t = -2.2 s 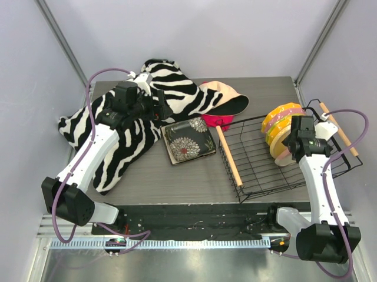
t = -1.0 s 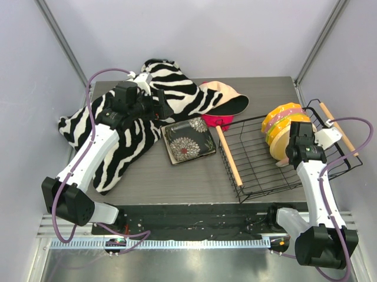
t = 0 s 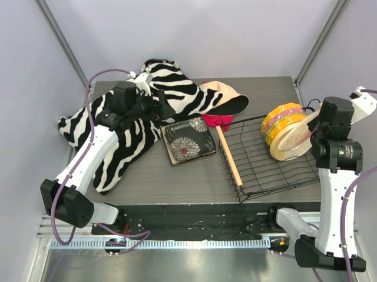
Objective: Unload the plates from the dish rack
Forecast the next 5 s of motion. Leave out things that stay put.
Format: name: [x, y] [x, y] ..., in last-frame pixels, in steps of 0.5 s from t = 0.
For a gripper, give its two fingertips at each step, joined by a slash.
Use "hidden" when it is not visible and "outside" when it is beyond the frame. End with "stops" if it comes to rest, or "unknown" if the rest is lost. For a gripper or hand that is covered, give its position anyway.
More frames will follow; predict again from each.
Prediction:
pink and cream plate: [300, 131] [270, 113] [238, 116] [213, 125] [213, 127] [210, 125] [207, 125] [206, 130] [206, 136] [192, 142] [183, 162]
robot's left gripper: [158, 111]/[175, 111] [179, 114]/[188, 111] [193, 118]/[198, 113] [199, 123]/[202, 120] [197, 128]/[198, 125] [195, 126]/[195, 123] [194, 124]/[193, 122] [194, 128]/[193, 127] [194, 135]/[194, 134] [175, 134]/[176, 133] [168, 163]/[169, 161]
robot's right gripper: [320, 119]/[324, 123] [288, 99]/[292, 101] [253, 100]/[256, 101] [225, 107]/[227, 107] [225, 107]/[228, 107] [223, 105]/[225, 106] [220, 105]/[222, 105] [220, 109]/[224, 109] [221, 113]/[233, 113] [232, 106]/[248, 107] [237, 105]/[254, 105]

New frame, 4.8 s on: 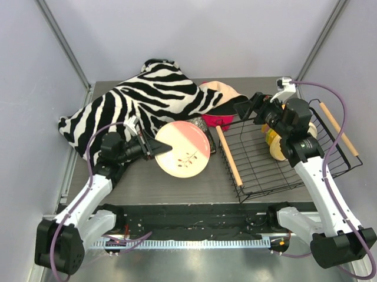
pink and cream plate: [182, 149] [184, 178] [194, 178] [196, 182] [197, 184] [199, 185] [199, 185] stops
robot's left gripper: [170, 147]/[171, 146] [174, 173]/[176, 172] [185, 174]/[186, 173] [186, 180]/[188, 179] [186, 186]/[189, 183] [184, 190]/[190, 185] [182, 186]/[192, 182] [178, 185]/[190, 181] [175, 184]/[186, 180] [174, 182]/[179, 181] [173, 178]/[179, 176]
robot's right gripper: [235, 105]/[252, 105] [238, 108]/[254, 109] [241, 111]/[256, 112] [241, 113]/[257, 114] [241, 114]/[256, 115] [241, 115]/[256, 116] [240, 117]/[256, 118] stops

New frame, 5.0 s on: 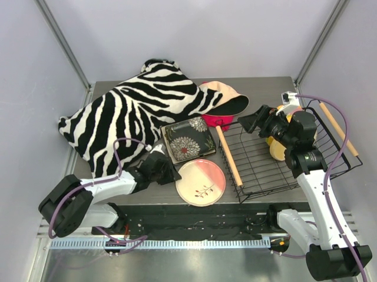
yellow and cream plate: [293, 142] [293, 142] [293, 142] [293, 142] [293, 142] [294, 142] [297, 149] [299, 151] [298, 149] [299, 147] [302, 143]
robot's left gripper: [174, 178]/[179, 176] [152, 177]/[171, 174] [136, 132]/[155, 128] [138, 133]/[157, 131] [137, 134]/[156, 133] stops
robot's right gripper: [239, 118]/[254, 120] [250, 117]/[268, 123] [272, 123]/[292, 134] [275, 130]/[293, 142] [276, 135]/[293, 146] [279, 136]/[296, 148] [288, 146]/[305, 158] [292, 147]/[304, 157] [299, 143]/[304, 148] [299, 142]/[304, 146] [316, 130]/[318, 132]

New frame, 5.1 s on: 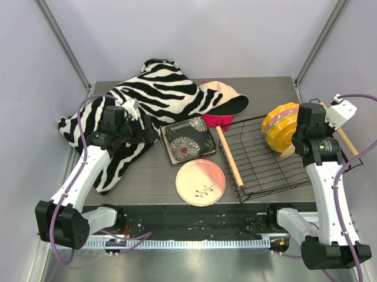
yellow and cream plate: [303, 142] [296, 137] [280, 124] [255, 116] [236, 116] [223, 119] [218, 121] [218, 125] [197, 135] [184, 168] [184, 181]
robot's left gripper: [139, 136]/[158, 136] [143, 137]/[161, 136] [153, 134]/[168, 133] [168, 130]/[178, 126] [190, 131]/[196, 127] [199, 130]/[203, 124] [203, 120]/[203, 119] [202, 123]/[202, 122] [177, 135]/[178, 133] [167, 173]/[168, 172] [168, 179]/[170, 178]
robot's right gripper: [317, 129]/[320, 131] [316, 121]/[319, 124] [297, 112]/[301, 114] [276, 99]/[279, 100] [255, 102]/[257, 104] [245, 100]/[247, 101] [244, 101]/[246, 102] [241, 102]/[249, 105] [247, 102]/[265, 107] [258, 104]/[278, 111] [258, 105]/[278, 113]

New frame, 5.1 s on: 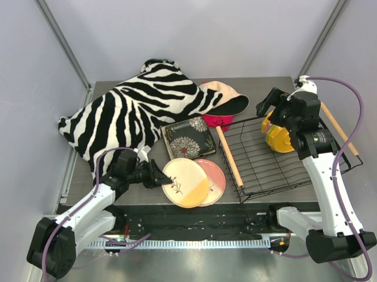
yellow and cream plate: [185, 183] [191, 184] [193, 185] [193, 186] [194, 185] [198, 183] [201, 183] stops
robot's left gripper: [170, 182]/[171, 181] [175, 182]/[177, 181] [174, 190]/[181, 187] [169, 186]/[178, 183] [171, 186]/[173, 185] [175, 183]/[177, 183] [176, 182]/[182, 181] [162, 168]/[178, 167] [140, 117]/[160, 117] [139, 120]/[159, 121] [140, 121]/[159, 123]
robot's right gripper: [258, 106]/[278, 113] [259, 108]/[279, 115] [259, 110]/[279, 117] [259, 110]/[279, 118] [259, 110]/[279, 118] [258, 111]/[278, 119] [258, 112]/[278, 120] [262, 114]/[283, 122] [275, 119]/[296, 130] [283, 120]/[303, 132] [284, 121]/[303, 132]

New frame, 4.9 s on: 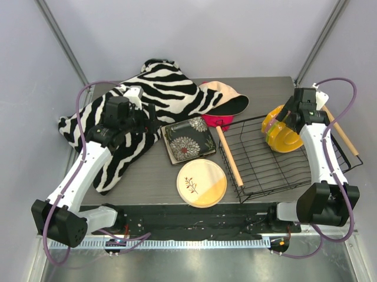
robot's right gripper: [284, 120]/[303, 132] [286, 122]/[305, 134] [286, 123]/[304, 135] [286, 121]/[304, 133] [287, 119]/[305, 132] [290, 115]/[307, 129] [291, 118]/[307, 131] [293, 123]/[307, 136] [294, 123]/[305, 135] [293, 125]/[304, 136] [294, 127]/[305, 138]

